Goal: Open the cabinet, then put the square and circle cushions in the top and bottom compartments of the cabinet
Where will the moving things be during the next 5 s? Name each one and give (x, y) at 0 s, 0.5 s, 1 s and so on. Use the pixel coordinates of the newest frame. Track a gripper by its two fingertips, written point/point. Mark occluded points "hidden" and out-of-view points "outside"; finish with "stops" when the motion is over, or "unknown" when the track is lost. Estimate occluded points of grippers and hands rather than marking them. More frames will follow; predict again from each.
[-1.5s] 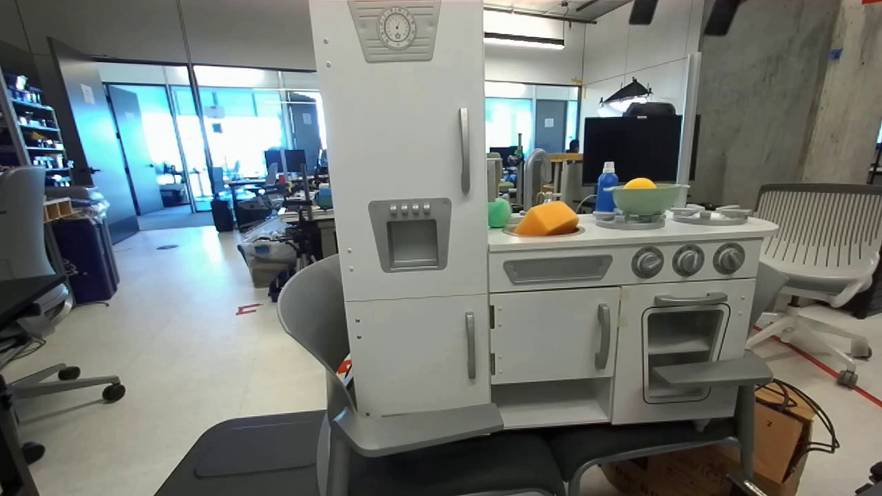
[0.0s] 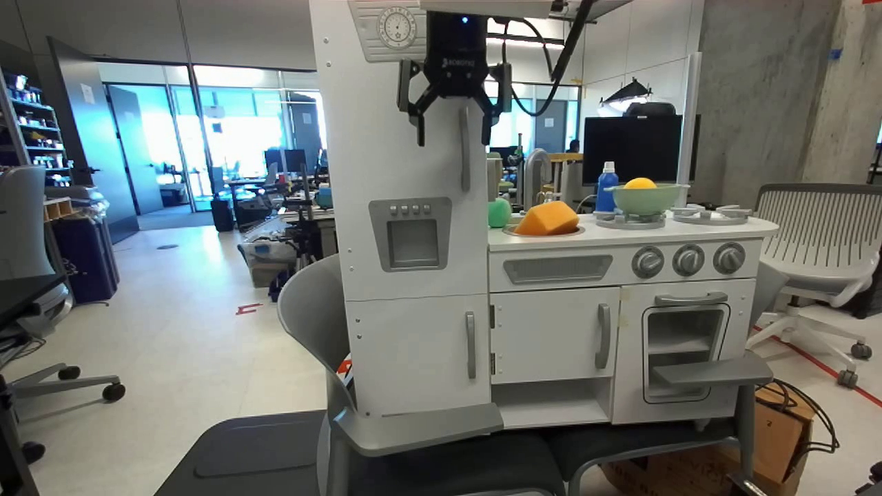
white cabinet door: (405, 149) (405, 149) (405, 149) (405, 149) (405, 149) (405, 149) (405, 149) (402, 151) (398, 152) (386, 156) (327, 162)
gripper: (484, 145)/(425, 147) (504, 142)/(453, 155) (497, 147)/(449, 164) (491, 146)/(443, 164) (492, 149)/(443, 167) (490, 154)/(445, 171) (488, 158)/(461, 168) (486, 159)/(458, 169) (483, 160)/(453, 169) (476, 163)/(441, 173) (350, 205)/(258, 231)

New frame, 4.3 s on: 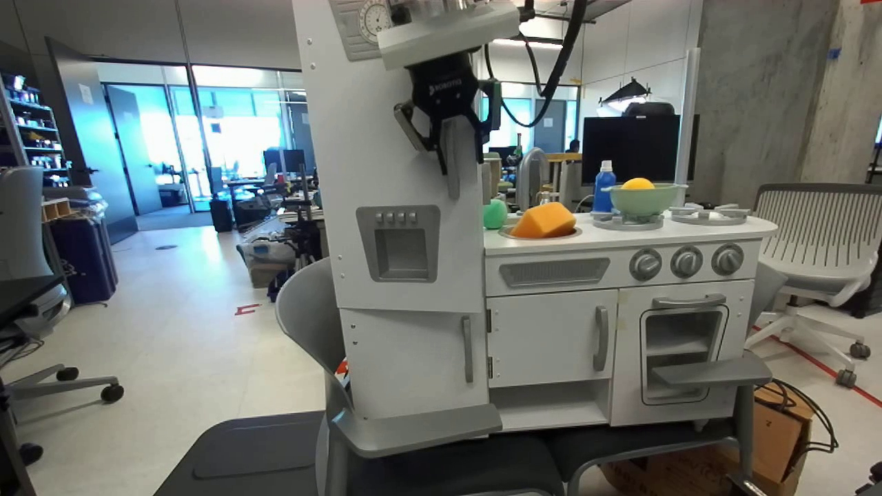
white cabinet door: (394, 154) (365, 159) (251, 168) (224, 154) stops
gripper: (479, 162)/(447, 172) (413, 179)/(344, 200) (293, 220)/(182, 248) (412, 97)/(338, 93) (556, 84)/(517, 79) (617, 142)/(579, 143) (618, 184)/(574, 182) (596, 207)/(550, 196) (563, 223)/(521, 207) (558, 229)/(517, 212) (564, 235)/(524, 217)

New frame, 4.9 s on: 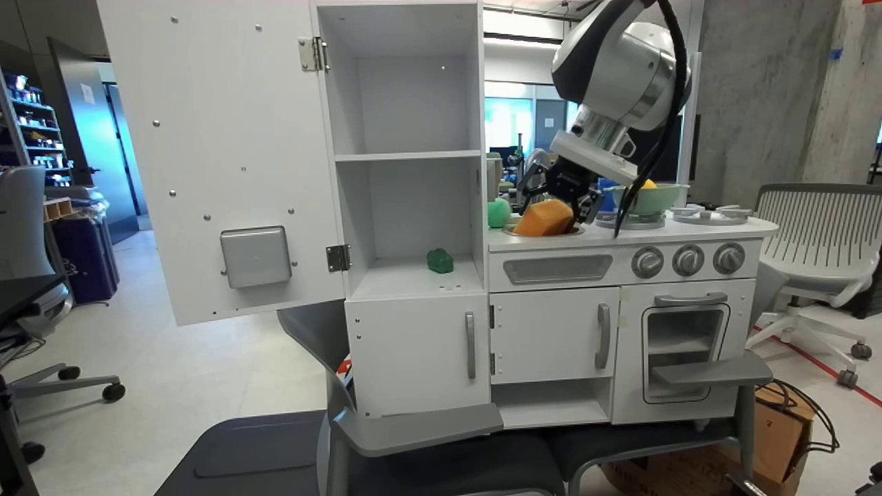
orange square cushion: (546, 219) (544, 220) (536, 213) (526, 202) (499, 152) (485, 130) (451, 136) (444, 130) stops
gripper: (563, 235)/(523, 217) (555, 239)/(528, 226) (542, 238)/(534, 236) (529, 206)/(524, 205) (513, 143)/(506, 141) (498, 130)/(492, 130) (460, 126)/(455, 129) (452, 121)/(448, 125) (452, 119)/(448, 123) (454, 120)/(450, 124) (459, 114)/(440, 133)

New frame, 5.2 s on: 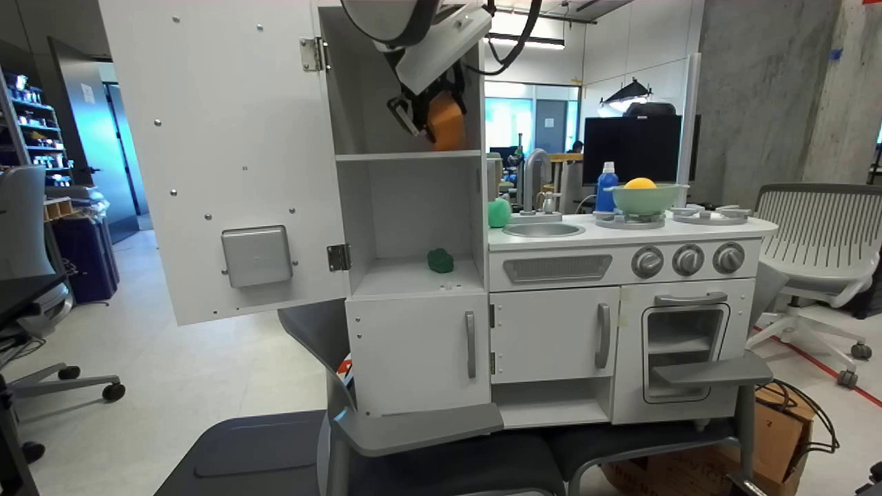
orange square cushion: (444, 124) (401, 129) (400, 129) (403, 130) (406, 133) stops
gripper: (461, 112)/(434, 137) (445, 114)/(412, 147) (425, 110)/(391, 144) (431, 109)/(397, 144) (453, 111)/(421, 146) (394, 107)/(357, 133) (394, 64)/(355, 66) (514, 23)/(485, 6) (607, 81)/(584, 80) (619, 138)/(599, 148) (645, 148)/(618, 163)

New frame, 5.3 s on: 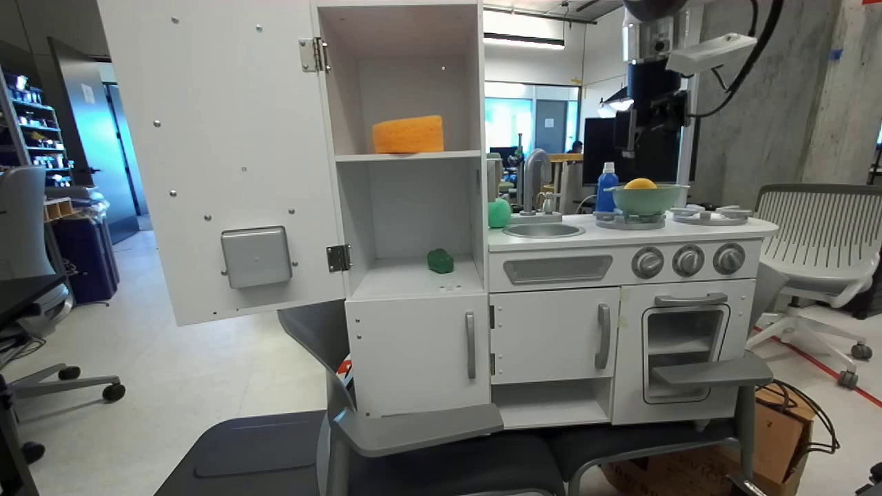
gripper: (670, 153)/(636, 169) (675, 173)/(633, 181) (674, 170)/(630, 173) (671, 175)/(628, 177) (665, 177)/(623, 178) (647, 188)/(607, 189) (653, 187)/(613, 186) (676, 183)/(634, 182) (679, 175)/(638, 174) (666, 187)/(626, 186) (656, 197)/(630, 196)

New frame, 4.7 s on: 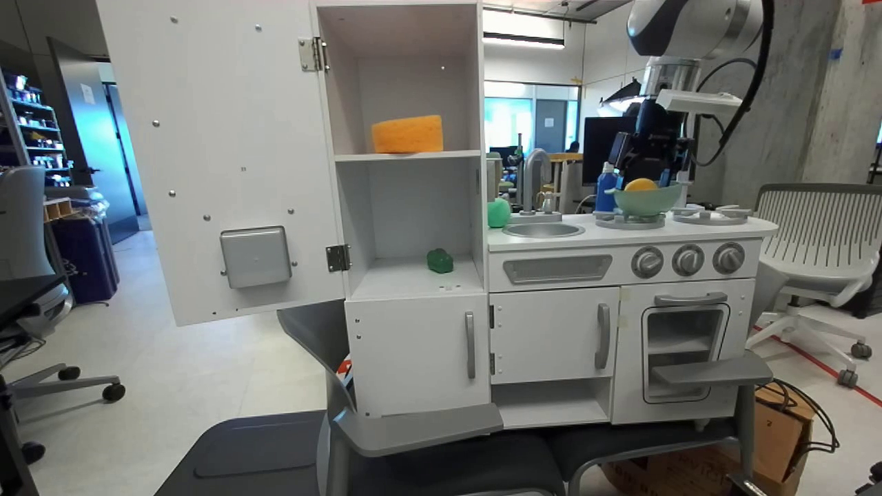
yellow round cushion: (641, 194) (643, 195) (639, 183) (603, 159) (555, 134) (525, 111) (493, 89) (466, 156) (446, 238) (423, 250) (449, 236)
gripper: (664, 191)/(624, 190) (652, 197)/(633, 196) (642, 184)/(634, 184) (609, 160)/(602, 159) (533, 140)/(527, 138) (510, 124)/(505, 119) (487, 95)/(485, 85) (465, 173)/(464, 173) (443, 238)/(441, 245) (417, 245)/(414, 255) (444, 229)/(442, 239)

